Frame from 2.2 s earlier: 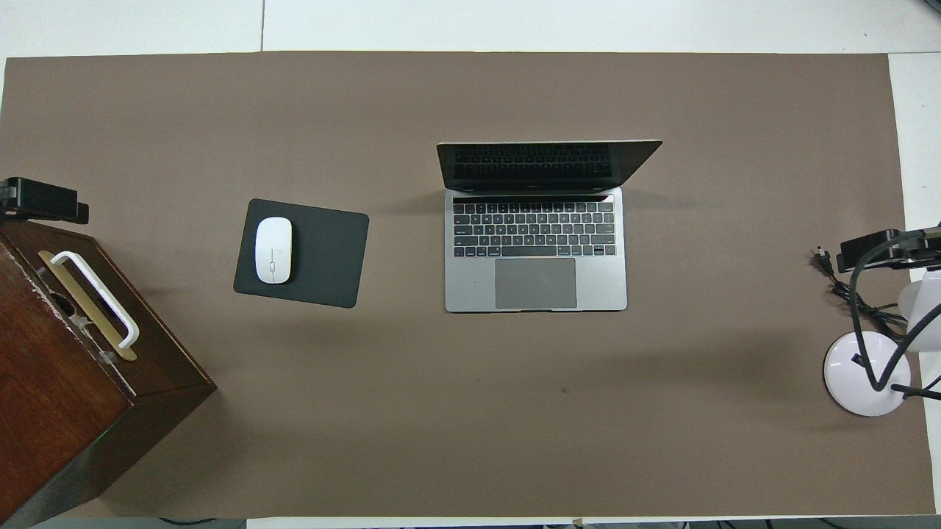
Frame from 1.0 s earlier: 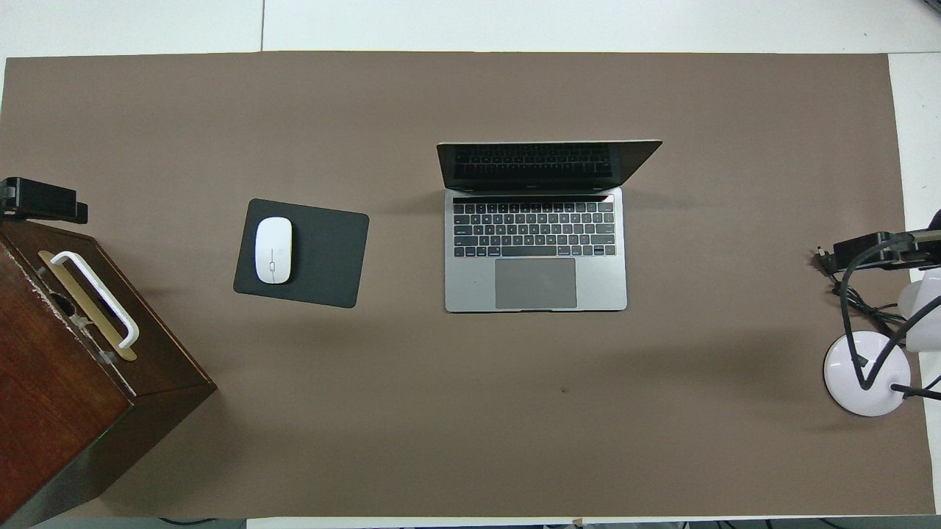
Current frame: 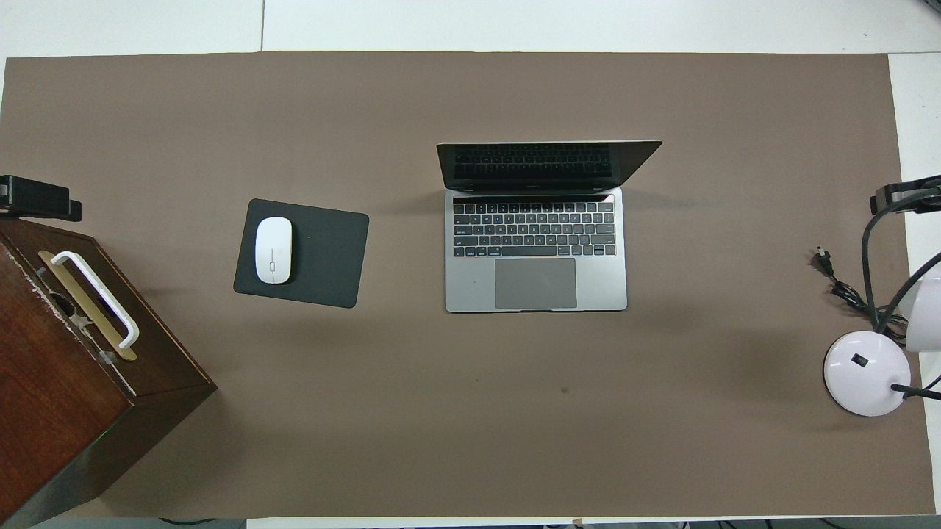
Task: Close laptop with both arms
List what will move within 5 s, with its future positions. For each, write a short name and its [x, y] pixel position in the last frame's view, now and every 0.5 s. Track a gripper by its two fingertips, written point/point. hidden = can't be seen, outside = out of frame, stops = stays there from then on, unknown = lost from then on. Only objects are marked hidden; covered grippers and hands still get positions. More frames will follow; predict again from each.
robot's left gripper: [69, 210]/outside [68, 213]/outside [43, 216]/[38, 217] [65, 217]/[64, 217] [165, 236]/[164, 236] [261, 268]/[261, 268] [334, 290]/[334, 290] [392, 302]/[392, 302] [431, 306]/[430, 306] [448, 311]/[448, 311] [464, 302]/[463, 302]
robot's right gripper: [905, 203]/[874, 206] [888, 143]/[887, 143] [881, 56]/[880, 56] [793, 28]/[792, 28] [718, 27]/[717, 27] [655, 26]/[655, 26] [601, 68]/[600, 68] [612, 75]/[611, 75] [615, 75]/[614, 75] [644, 87]/[644, 87] [630, 100]/[629, 100]

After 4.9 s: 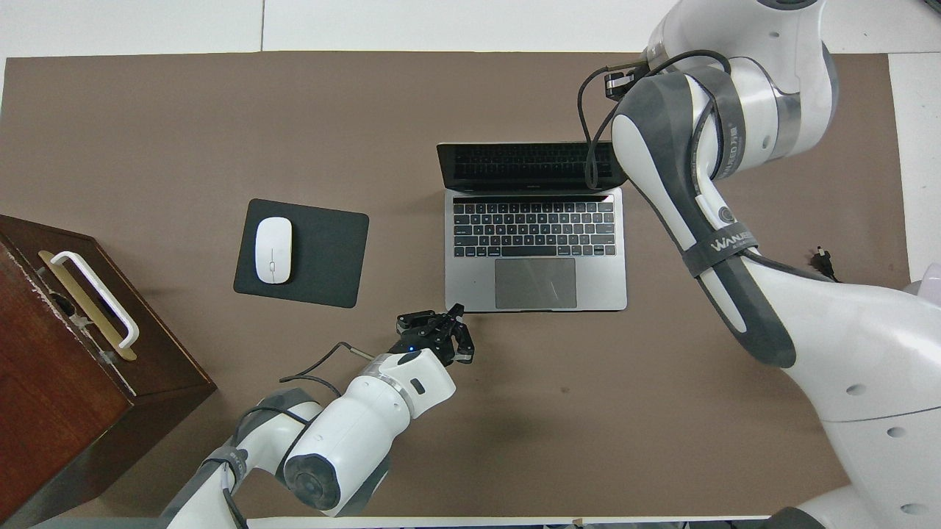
silver laptop: [540, 225] [540, 225] [540, 225] [540, 225] [539, 230] [538, 242] stops
robot's left gripper: [460, 306]/[460, 306] [465, 294]/[464, 294] [461, 291]/[461, 290] [454, 285]/[454, 285] stops
robot's right gripper: [633, 99]/[633, 99] [621, 108]/[620, 108] [606, 118]/[606, 118] [604, 127]/[603, 127] [593, 146]/[593, 146] [595, 177]/[595, 177] [594, 218]/[593, 218] [592, 243]/[591, 243] [586, 247]/[586, 247] stops

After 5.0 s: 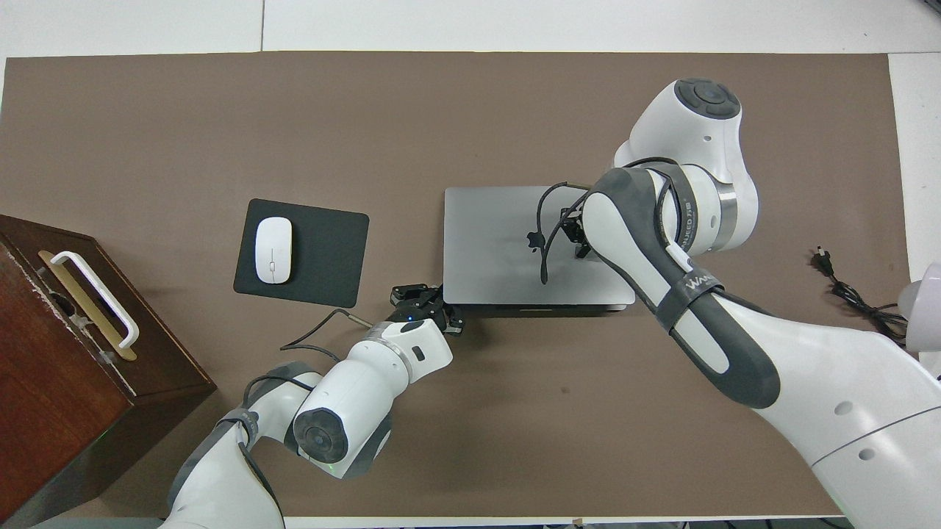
robot's left gripper: [449, 282]/[449, 281] [449, 282]/[449, 281] [449, 281]/[449, 281] [450, 281]/[449, 281] [446, 290]/[445, 290] [442, 308]/[442, 307] [429, 324]/[429, 324] [413, 338]/[413, 338] [372, 331]/[372, 331] [321, 332]/[320, 332] [264, 319]/[236, 313]
robot's right gripper: [580, 250]/[579, 250] [590, 244]/[589, 244] [654, 211]/[654, 211] [743, 181]/[742, 181] [853, 196]/[819, 201] [919, 211]/[834, 220] [926, 230]/[839, 240] [920, 233]/[835, 242] [910, 227]/[826, 234] [875, 227]/[792, 239] [880, 226]/[797, 237]

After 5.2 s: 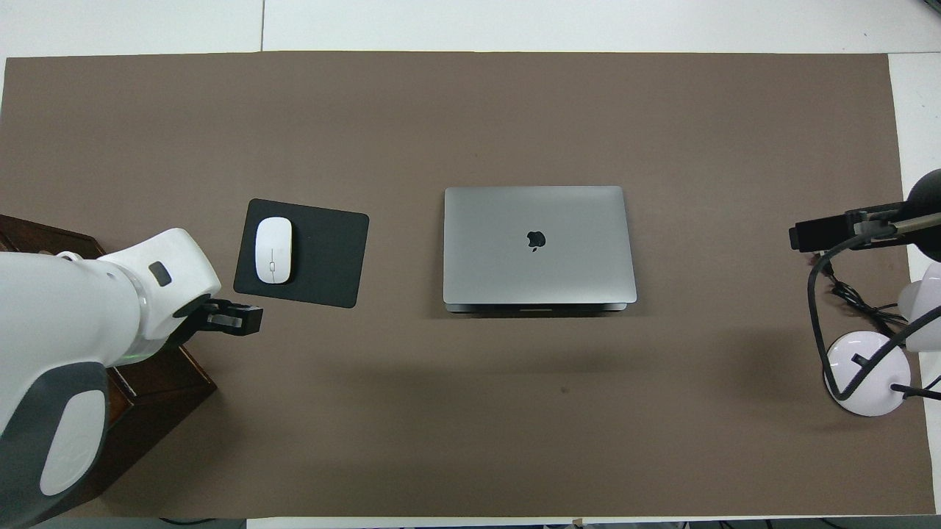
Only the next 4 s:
robot's left gripper: [251, 311]/[203, 303] [181, 287]/[108, 286] [99, 253]/[17, 260] [80, 239]/outside [93, 234]/[15, 244] [119, 234]/[40, 240] stops
robot's right gripper: [880, 226]/[797, 237] [893, 228]/[808, 237] [918, 234]/[830, 238] [917, 235]/[829, 239] [916, 235]/[828, 239] [913, 237]/[826, 240] stops

